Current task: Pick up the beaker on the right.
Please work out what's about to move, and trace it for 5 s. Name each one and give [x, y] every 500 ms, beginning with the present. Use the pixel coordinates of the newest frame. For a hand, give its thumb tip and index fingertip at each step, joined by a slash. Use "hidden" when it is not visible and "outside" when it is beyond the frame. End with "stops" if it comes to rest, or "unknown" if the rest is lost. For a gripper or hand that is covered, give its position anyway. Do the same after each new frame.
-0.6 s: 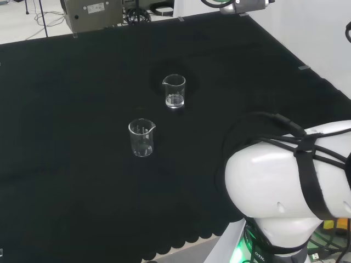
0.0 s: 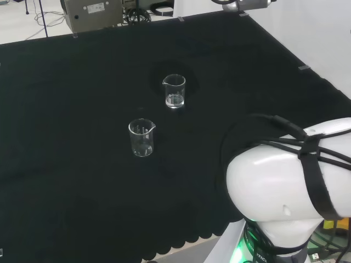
white and black robot hand: outside outside outside [185, 14]/[193, 4] [183, 36]/[194, 20] [181, 44]/[190, 26] [180, 63]/[186, 44] [178, 77]/[180, 56] [176, 85]/[174, 61] [174, 89]/[170, 65] [173, 91]/[168, 67]

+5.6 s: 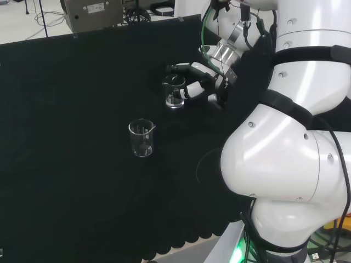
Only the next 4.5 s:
glass beaker with clear liquid: [174, 91] [174, 91] [174, 91] [174, 91] [174, 91] [174, 91] [173, 93] [173, 89] [178, 79] [185, 76]
white and black robot hand: [172, 94]/[166, 69] [172, 94]/[166, 73] [172, 95]/[166, 77] [172, 97]/[166, 79] [172, 97]/[166, 81] [170, 97]/[165, 81] [167, 98]/[165, 82] [164, 94]/[166, 78] [169, 86]/[170, 68] [177, 84]/[175, 65]

